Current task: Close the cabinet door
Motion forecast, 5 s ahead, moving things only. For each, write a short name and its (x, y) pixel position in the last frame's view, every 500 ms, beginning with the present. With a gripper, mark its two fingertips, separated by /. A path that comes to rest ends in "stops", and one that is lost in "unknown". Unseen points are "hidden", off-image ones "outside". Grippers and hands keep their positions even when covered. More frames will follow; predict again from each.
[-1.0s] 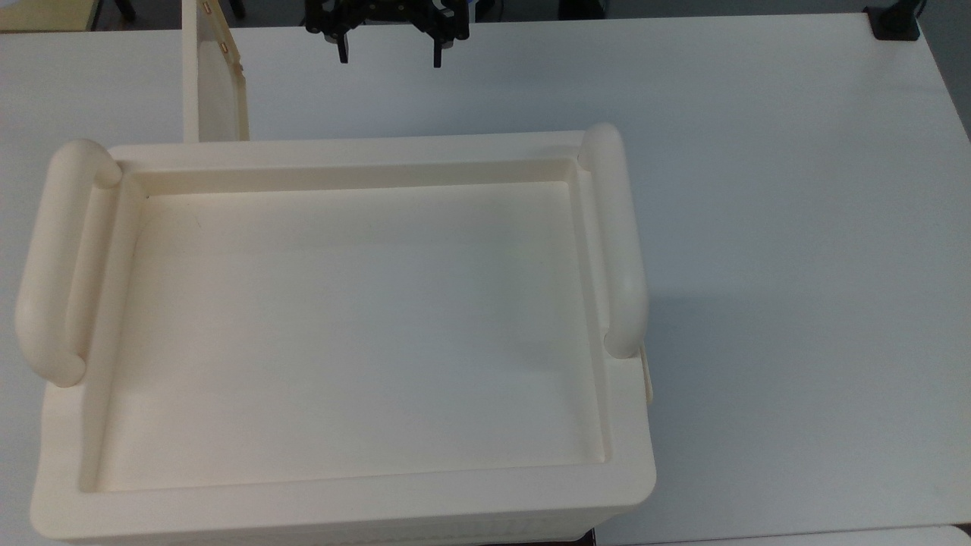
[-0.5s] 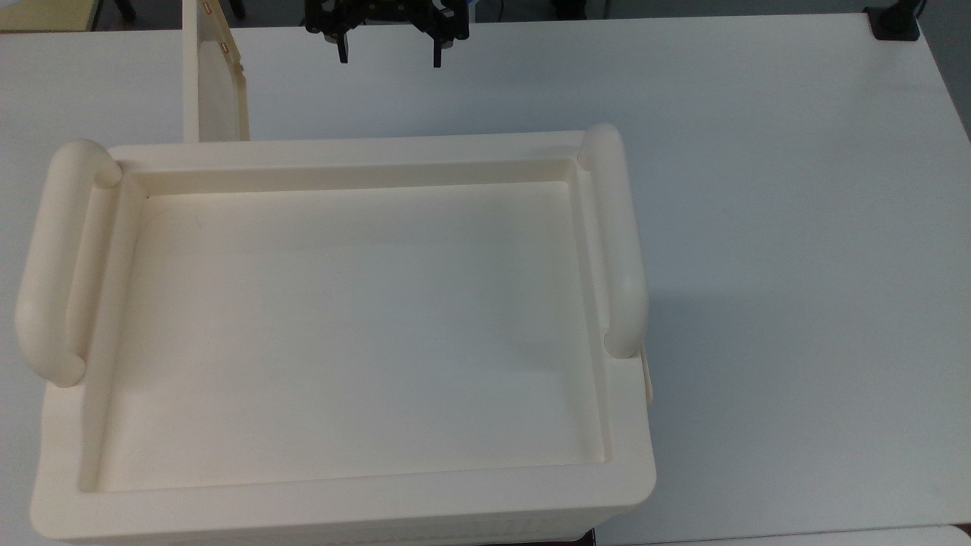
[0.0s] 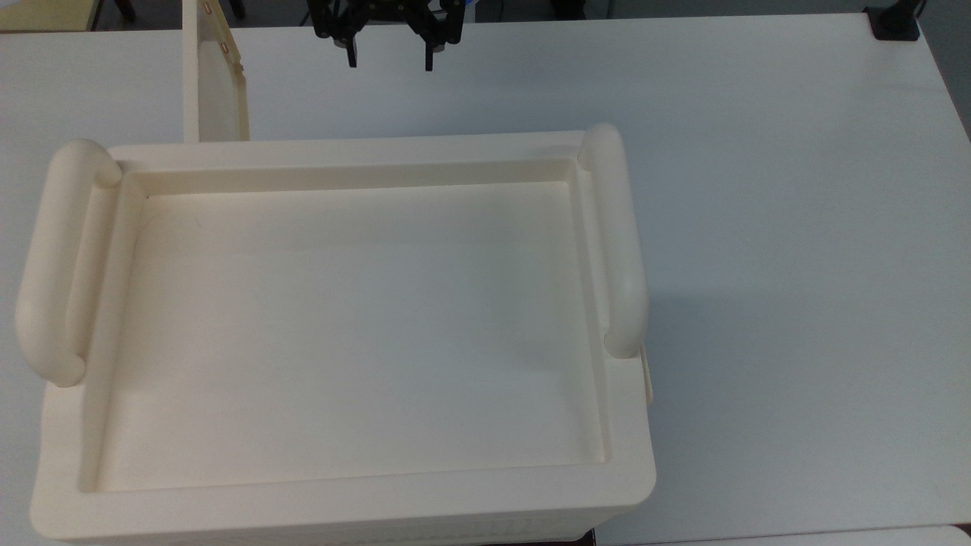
cream cabinet door: (215, 85) (215, 85) (215, 85) (215, 85) (215, 85) (215, 85) (266, 96) (367, 135) hidden hidden hidden
gripper: (357, 63)/(430, 66) (393, 71)/(395, 71) (379, 52)/(379, 53) outside outside outside (207, 21)/(208, 21) (321, 35)/(323, 35) (339, 73)/(340, 72) (399, 157)/(400, 157) (402, 188)/(403, 188)

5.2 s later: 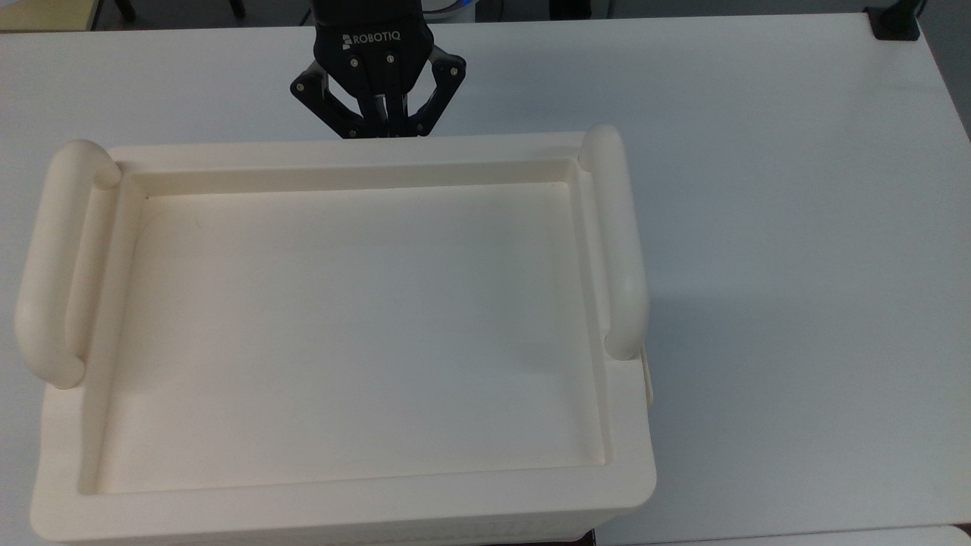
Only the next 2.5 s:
gripper: (402, 190)/(403, 190) (398, 196)/(399, 196) (394, 157)/(394, 157) (388, 79)/(392, 79) (377, 63)/(385, 63) (345, 57)/(411, 60)

